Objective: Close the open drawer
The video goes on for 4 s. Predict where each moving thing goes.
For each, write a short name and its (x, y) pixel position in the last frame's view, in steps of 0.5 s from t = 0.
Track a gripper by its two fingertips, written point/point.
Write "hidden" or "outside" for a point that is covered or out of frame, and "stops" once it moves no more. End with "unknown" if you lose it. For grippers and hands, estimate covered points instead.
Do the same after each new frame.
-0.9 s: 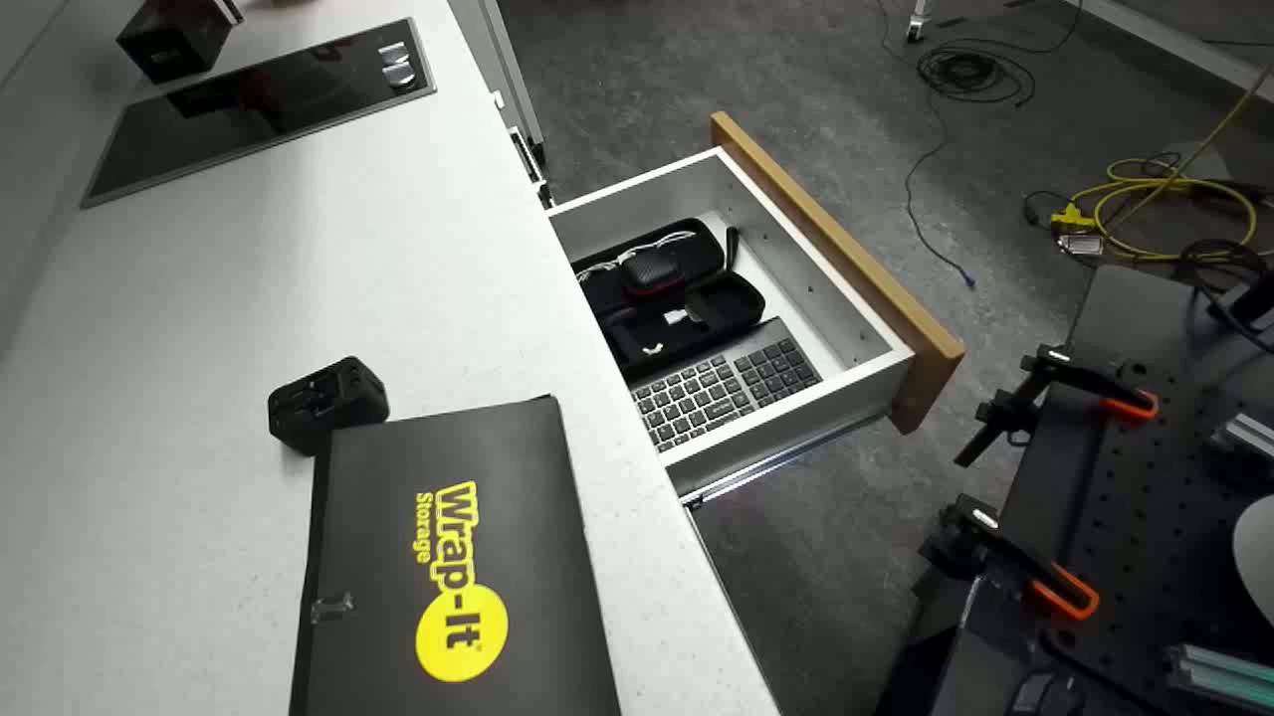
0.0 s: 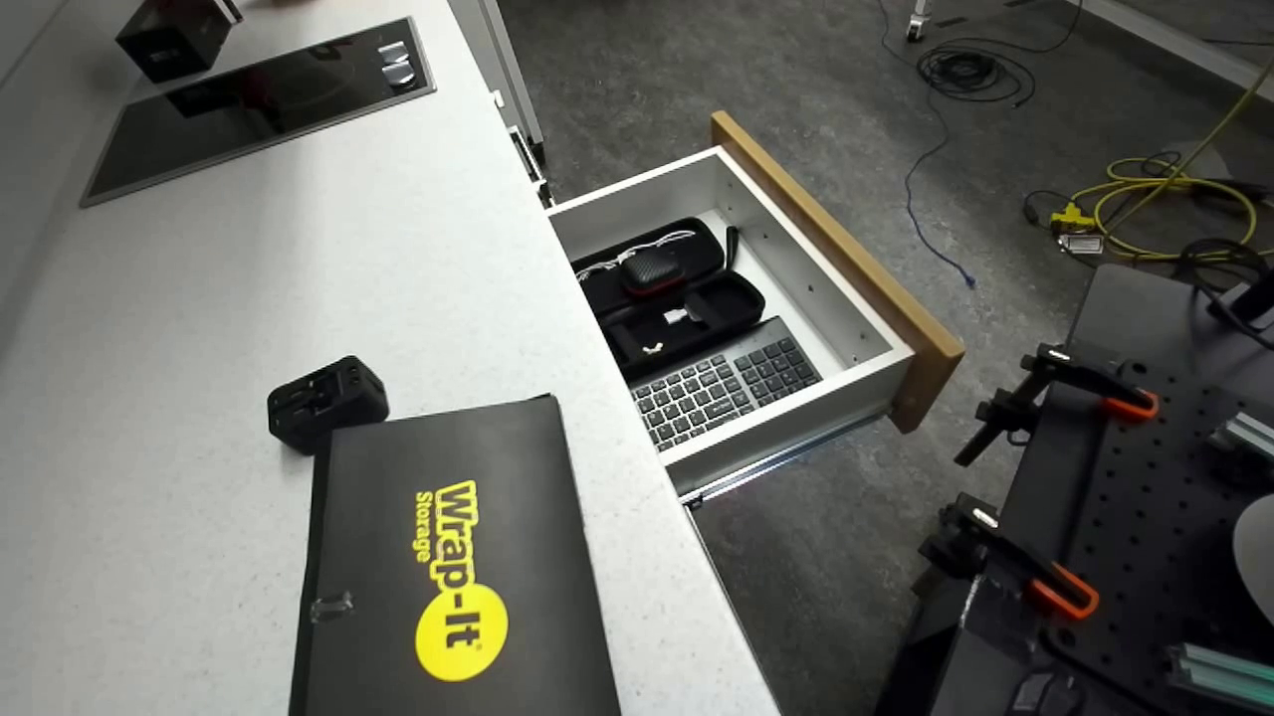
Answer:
white drawer with wooden front: (721, 312) (721, 312) (721, 312) (713, 315) (675, 328) (620, 347) (561, 368) (549, 372) hidden
black robot gripper: outside (875, 116)/(945, 92) (870, 123)/(942, 101) (848, 172)/(923, 147) (777, 217)/(848, 196) (706, 259)/(774, 241) (654, 289)/(722, 270) (630, 311)/(697, 294) (611, 334)/(677, 320)

